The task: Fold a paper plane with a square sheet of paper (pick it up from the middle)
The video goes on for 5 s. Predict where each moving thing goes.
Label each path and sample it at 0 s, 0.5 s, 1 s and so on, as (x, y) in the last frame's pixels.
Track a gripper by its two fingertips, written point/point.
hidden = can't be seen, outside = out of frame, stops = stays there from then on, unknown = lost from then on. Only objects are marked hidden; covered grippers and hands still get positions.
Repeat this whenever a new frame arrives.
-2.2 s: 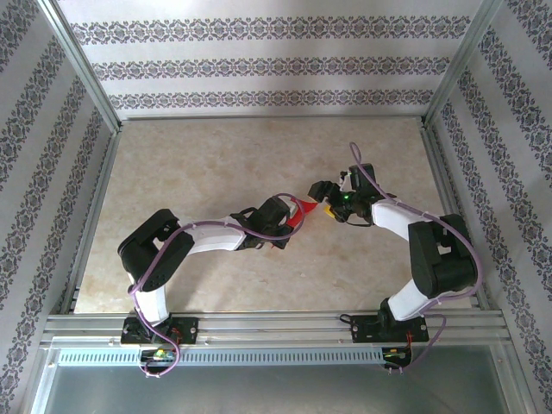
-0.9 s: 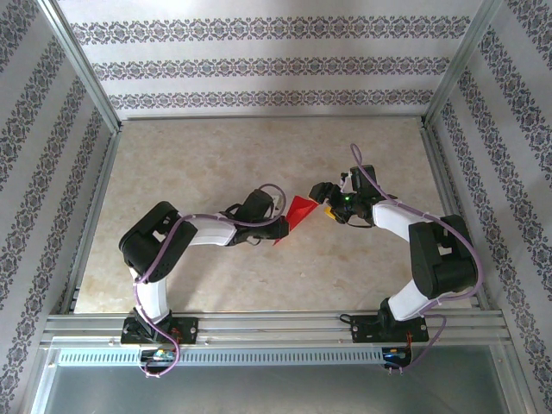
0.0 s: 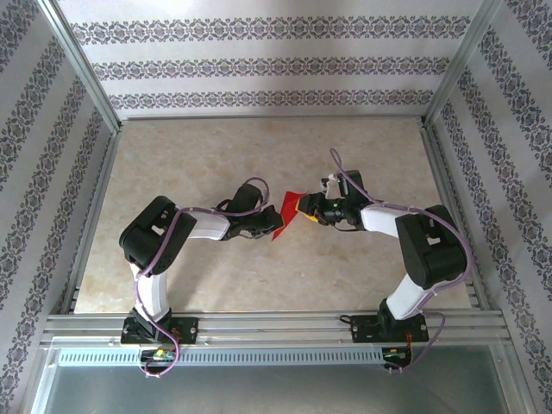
robot's right gripper: (296, 208)/(304, 213) (286, 208)/(292, 212) (283, 209)/(288, 212) (287, 210)/(293, 214) (289, 212)/(296, 215) (286, 211)/(292, 214) (288, 213)/(294, 217) (285, 210)/(291, 214) (287, 214)/(292, 217) stops

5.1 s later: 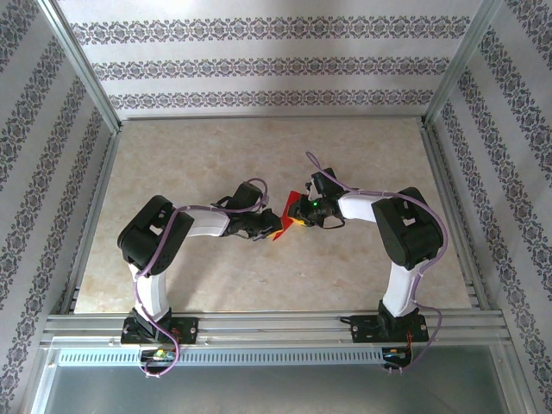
robot's left gripper: (279, 231)/(282, 229) (273, 230)/(279, 227) (281, 221)/(284, 220) (285, 227)/(287, 226) (285, 229)/(286, 228) (284, 230)/(285, 230) (284, 231)/(285, 230) (281, 234)/(283, 234) (280, 236)/(281, 236) (275, 239)/(277, 239) (275, 242)/(277, 241)

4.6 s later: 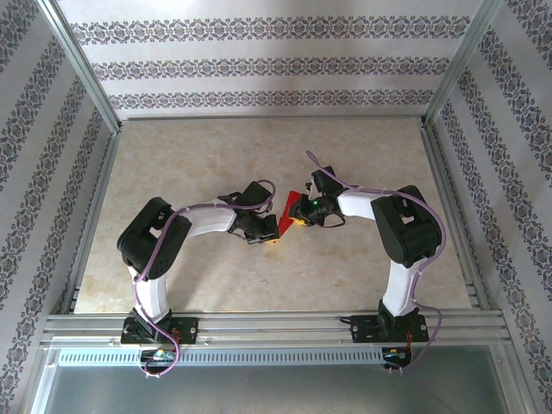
robot's left gripper: (275, 239)/(277, 239) (275, 242)/(277, 242) (276, 235)/(278, 235) (276, 246)/(277, 246) (280, 232)/(282, 232) stops
robot's right gripper: (290, 217)/(295, 220) (290, 217)/(295, 220) (290, 217)/(295, 220) (290, 217)/(295, 220) (290, 217)/(295, 219) (290, 217)/(294, 219) (293, 201)/(296, 203) (287, 215)/(290, 216) (290, 216)/(292, 217) (292, 215)/(295, 216) (308, 201)/(310, 202)

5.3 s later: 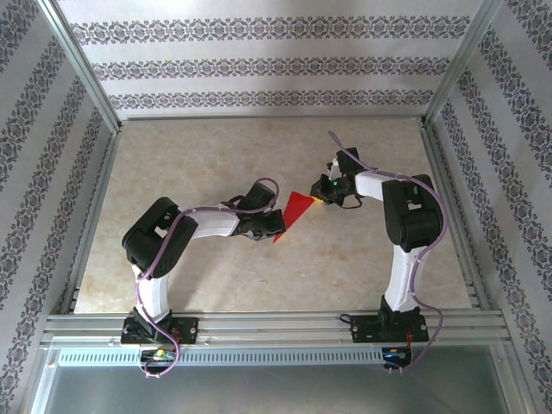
red folded paper plane: (293, 211) (293, 212) (293, 212) (293, 212) (293, 212) (293, 214) (288, 213) (259, 201) (248, 205) (257, 213) (261, 213)
robot's left gripper: (283, 231)/(283, 231) (282, 229)/(286, 227) (242, 204)/(260, 196) (206, 213)/(234, 204) (204, 217)/(232, 208) (205, 218)/(232, 209) (204, 219)/(232, 210) (188, 214)/(213, 198) (204, 213)/(223, 201) (228, 220)/(239, 212) (248, 213)/(255, 209)
robot's right gripper: (312, 195)/(315, 197) (327, 173)/(331, 176) (304, 196)/(321, 200) (279, 205)/(306, 205) (293, 207)/(309, 209) (295, 214)/(306, 217) (299, 213)/(301, 214) (270, 191)/(271, 191) (257, 205)/(258, 205) (269, 213)/(270, 213) (270, 212)/(270, 212)

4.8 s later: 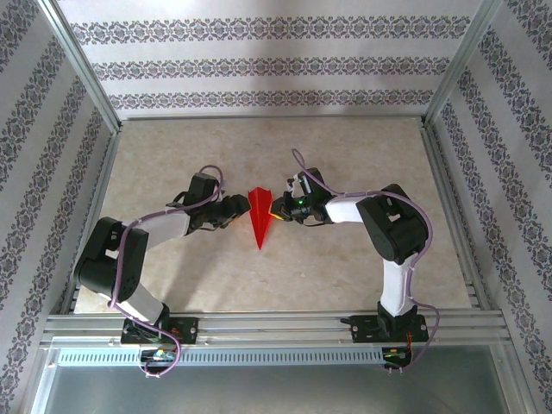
robot's left gripper: (239, 216)/(250, 208) (252, 210)/(255, 208) (249, 215)/(249, 214) (245, 213)/(245, 213) (236, 219)/(240, 217) (244, 222)/(255, 217) (253, 227)/(260, 223) (261, 225)/(270, 221) (258, 231)/(269, 229) (259, 229)/(267, 228) (259, 227)/(262, 227)
robot's right gripper: (270, 212)/(270, 212) (270, 213)/(270, 213) (273, 213)/(275, 214) (275, 213)/(275, 213) (278, 214)/(278, 214) (277, 215)/(277, 215) (277, 216)/(277, 216) (277, 216)/(277, 216) (277, 215)/(277, 216) (277, 216)/(277, 216) (276, 213)/(282, 217)

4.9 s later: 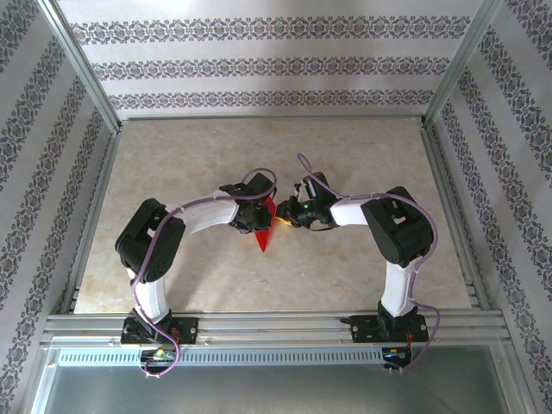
red folded paper plane: (262, 216) (259, 217) (258, 217) (259, 216) (260, 196) (268, 178) (269, 174) stops
robot's left gripper: (259, 227)/(263, 227) (254, 228)/(256, 228) (252, 228)/(257, 228) (255, 227)/(258, 227) (256, 213)/(257, 213) (267, 183)/(268, 183) (264, 180)/(267, 180) (262, 182)/(267, 182) (261, 182)/(269, 182) (262, 181)/(269, 181) (260, 175)/(270, 175)
robot's right gripper: (276, 215)/(279, 218) (291, 197)/(303, 204) (302, 197)/(318, 203) (301, 196)/(319, 203) (312, 187)/(338, 193) (321, 188)/(347, 194) (320, 189)/(346, 196) (319, 190)/(345, 197) stops

